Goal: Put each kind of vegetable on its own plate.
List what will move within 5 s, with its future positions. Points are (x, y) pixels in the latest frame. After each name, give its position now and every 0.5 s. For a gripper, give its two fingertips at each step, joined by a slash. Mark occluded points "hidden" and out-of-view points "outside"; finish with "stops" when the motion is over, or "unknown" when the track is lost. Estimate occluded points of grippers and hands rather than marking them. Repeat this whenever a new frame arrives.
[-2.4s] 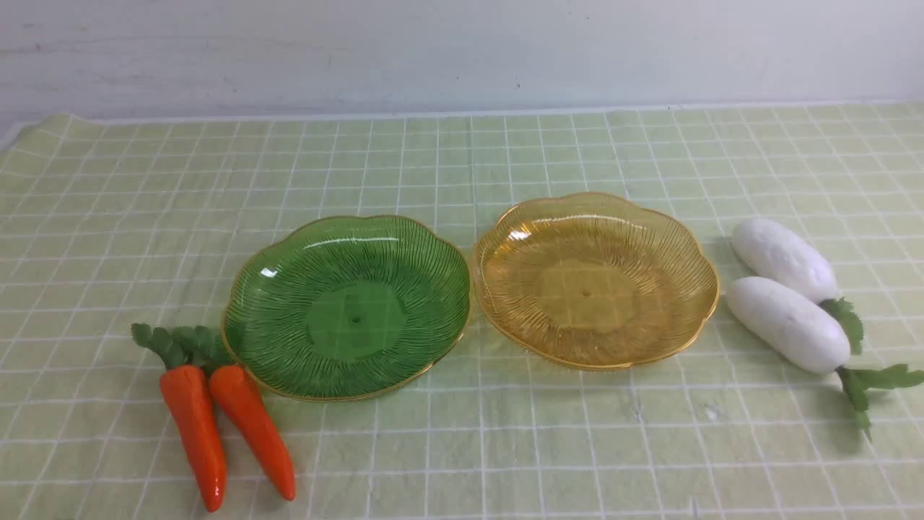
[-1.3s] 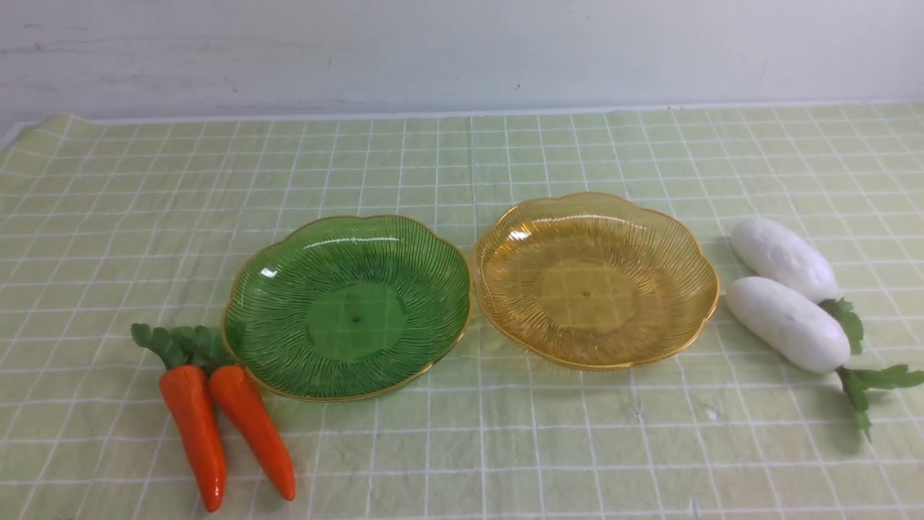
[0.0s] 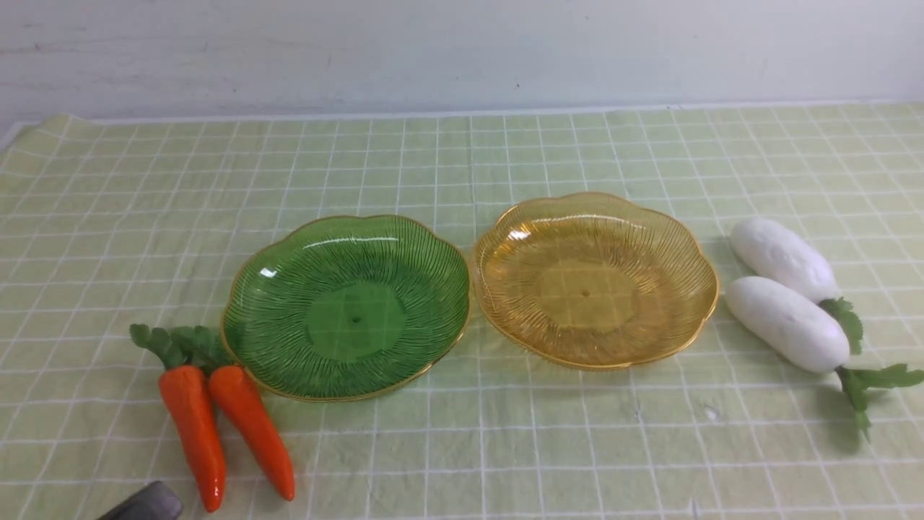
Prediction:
white radish with green leaves: (798, 331) (798, 331) (798, 331) (784, 316) (749, 278) (714, 241) (674, 233) (627, 269) (608, 283) stops
white radish with green leaves: (794, 272) (794, 272) (794, 272) (794, 272) (794, 272) (794, 272) (794, 272) (794, 272) (794, 272) (785, 273) (799, 226)
robot's left gripper: (155, 497)/(155, 497) outside outside stops
robot's right gripper: outside (885, 344)/(885, 344) (796, 304)/(829, 299) (776, 325)/(837, 312) (788, 367)/(835, 354) (779, 281)/(833, 277) (635, 263)/(679, 257) (654, 247)/(716, 237) (781, 223)/(844, 203) (759, 297)/(812, 281) (771, 293)/(815, 280)

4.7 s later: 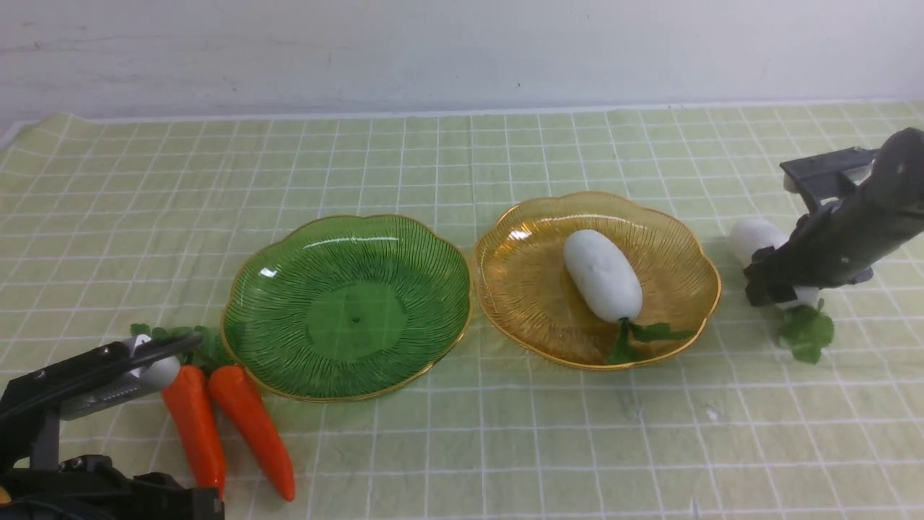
white radish with green leaves: (781, 274) (811, 194) (703, 189) (648, 228) (593, 267) (560, 290) stops
orange carrot with green leaves: (191, 416) (191, 416) (191, 416) (191, 416) (191, 416) (191, 416) (191, 416) (191, 416) (191, 416) (167, 401) (115, 347)
robot's left gripper: outside/(215, 519) outside outside outside outside (158, 476)/(192, 466) (108, 467)/(160, 452) (140, 466)/(203, 449) (162, 465)/(220, 448) (171, 485)/(197, 479) (99, 415)/(130, 410)
robot's right gripper: (761, 302)/(806, 289) (788, 217)/(836, 206) (669, 210)/(713, 214) (566, 240)/(616, 228) (591, 273)/(645, 257) (665, 211)/(665, 211) (826, 364)/(826, 363) (862, 378)/(863, 378) stops

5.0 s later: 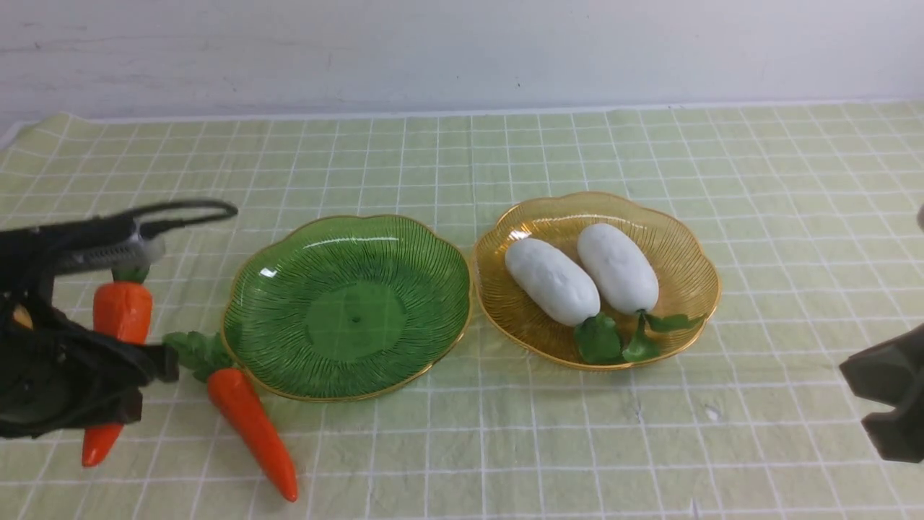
orange carrot with green leaves: (115, 347) (280, 266) (399, 312) stops
orange carrot with green leaves: (243, 412) (243, 412) (243, 412) (243, 412) (243, 412) (243, 412) (241, 413) (207, 386) (154, 340) (287, 287) (346, 309)
robot's left gripper: (99, 415)/(130, 410) (266, 331)/(289, 325) (359, 324)/(406, 313) (226, 267)/(247, 265) (172, 450)/(187, 445) (207, 442)/(255, 417) (223, 442)/(267, 414) (208, 455)/(231, 446) (116, 390)/(145, 385) (270, 306)/(293, 305) (305, 285)/(356, 286)
robot's right gripper: (861, 375)/(861, 375) (854, 377)/(854, 377) (841, 379)/(841, 379) (840, 389)/(840, 389) (834, 392)/(834, 392) (830, 393)/(830, 393) (829, 393)/(829, 393) (830, 396)/(830, 396) (827, 389)/(828, 389) (824, 378)/(824, 378) outside

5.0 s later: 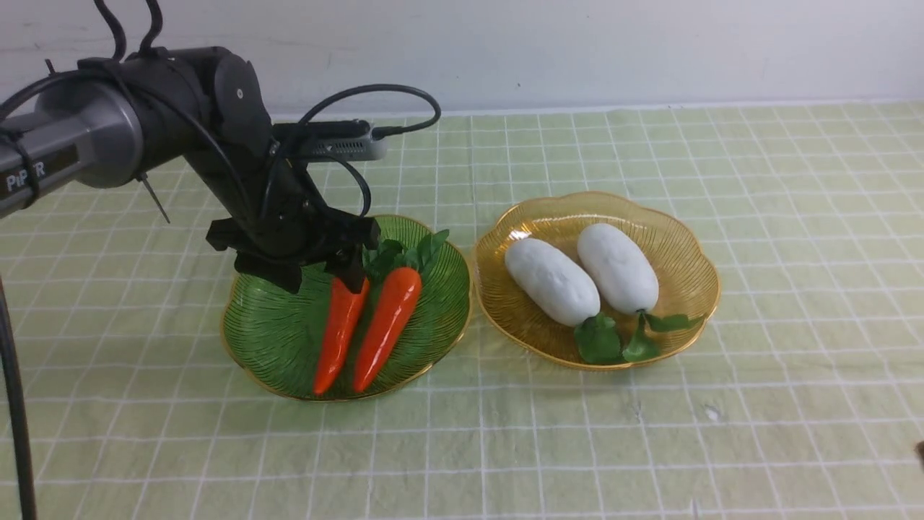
robot's left gripper: (305, 285)/(356, 286) (302, 293)/(355, 294) (325, 274)/(326, 274) (327, 221)/(327, 221) (328, 225)/(328, 225) (307, 155)/(307, 155) (199, 94)/(199, 94) outside outside (33, 428)/(33, 428) outside

